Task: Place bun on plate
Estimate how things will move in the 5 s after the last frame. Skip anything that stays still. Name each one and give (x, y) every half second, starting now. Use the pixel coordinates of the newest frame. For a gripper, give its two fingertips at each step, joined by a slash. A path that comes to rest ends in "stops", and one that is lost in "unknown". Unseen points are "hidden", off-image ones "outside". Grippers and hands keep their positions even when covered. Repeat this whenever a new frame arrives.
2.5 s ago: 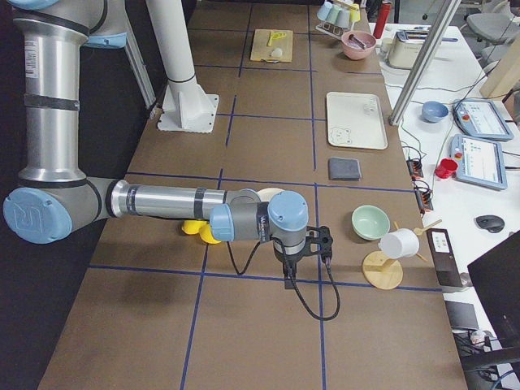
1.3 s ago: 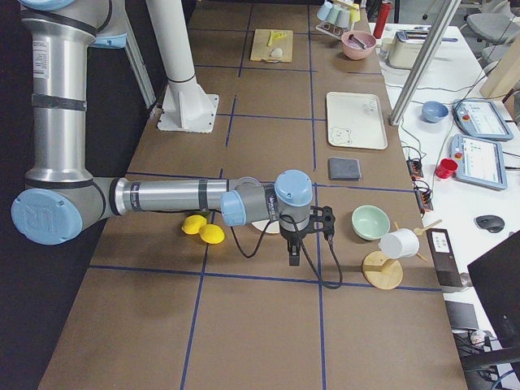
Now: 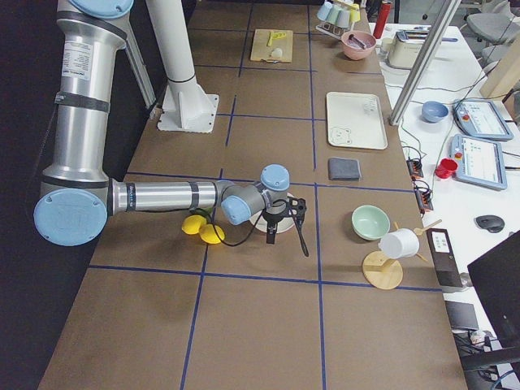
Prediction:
round cream plate: (273, 210) (273, 210) (273, 210) (273, 210) (278, 202) (283, 178) (289, 151) (294, 124) (292, 116) (287, 115) (282, 115)
robot's right gripper: (274, 220)/(271, 242) (270, 224)/(268, 244) (270, 226)/(268, 246) (270, 229)/(269, 240) (274, 224)/(273, 226) (288, 195)/(288, 196) (300, 151)/(300, 152) (290, 131)/(290, 132) (281, 127)/(281, 128) (278, 126)/(278, 128) (281, 118)/(278, 131)

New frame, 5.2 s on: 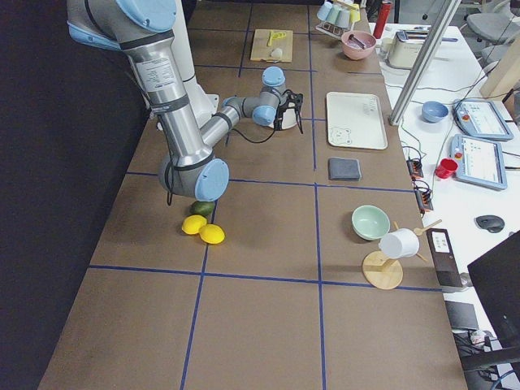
small white bun: (276, 53) (276, 53) (276, 53) (276, 53) (276, 53) (276, 53) (276, 53) (278, 51) (280, 48) (280, 54) (280, 64)
robot's left gripper: outside outside/(297, 3) (290, 20)/(289, 27) (281, 36)/(281, 44) (276, 47)/(275, 55) (276, 50)/(275, 58) (276, 51)/(275, 58) (276, 52)/(276, 55) (278, 51)/(278, 52) (282, 46)/(282, 48) (287, 53)/(287, 55)
robot's right gripper: (283, 114)/(280, 130) (291, 113)/(288, 129) (303, 126)/(303, 142) (307, 151)/(310, 169) (307, 161)/(311, 181) (306, 165)/(309, 184) stops

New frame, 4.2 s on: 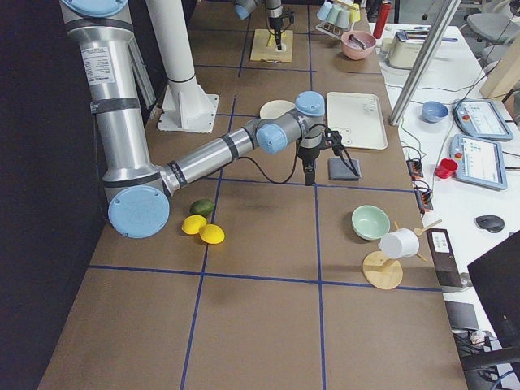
small white bun: (280, 47) (280, 58) (280, 68) (280, 83) (281, 100) (281, 113) stops
robot's left gripper: (280, 48)/(280, 50) (285, 47)/(285, 49) (282, 62)/(282, 65) (273, 92)/(274, 95) (278, 110)/(279, 113) (280, 111)/(281, 115) (279, 107)/(281, 115) (286, 88)/(288, 99) (305, 50)/(306, 61) (317, 15)/(316, 23) outside/(310, 2)
robot's right gripper: (306, 165)/(309, 185) (305, 166)/(309, 185) (304, 169)/(307, 189) (302, 177)/(305, 197) (300, 189)/(304, 210) (296, 200)/(299, 224) (292, 210)/(294, 236) (286, 225)/(289, 252) (286, 238)/(289, 267) (281, 245)/(282, 274) (279, 246)/(280, 275)

